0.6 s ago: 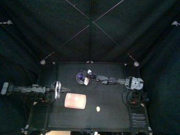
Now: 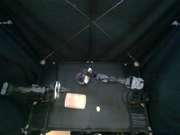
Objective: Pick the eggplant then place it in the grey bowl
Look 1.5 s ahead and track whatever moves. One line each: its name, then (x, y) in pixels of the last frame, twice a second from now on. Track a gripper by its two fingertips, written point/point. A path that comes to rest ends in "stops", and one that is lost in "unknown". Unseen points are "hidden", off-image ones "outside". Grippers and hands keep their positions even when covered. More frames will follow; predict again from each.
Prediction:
right gripper: (81, 74)/(79, 80) (92, 75)/(91, 82) (106, 86)/(107, 95) (108, 89)/(108, 97)

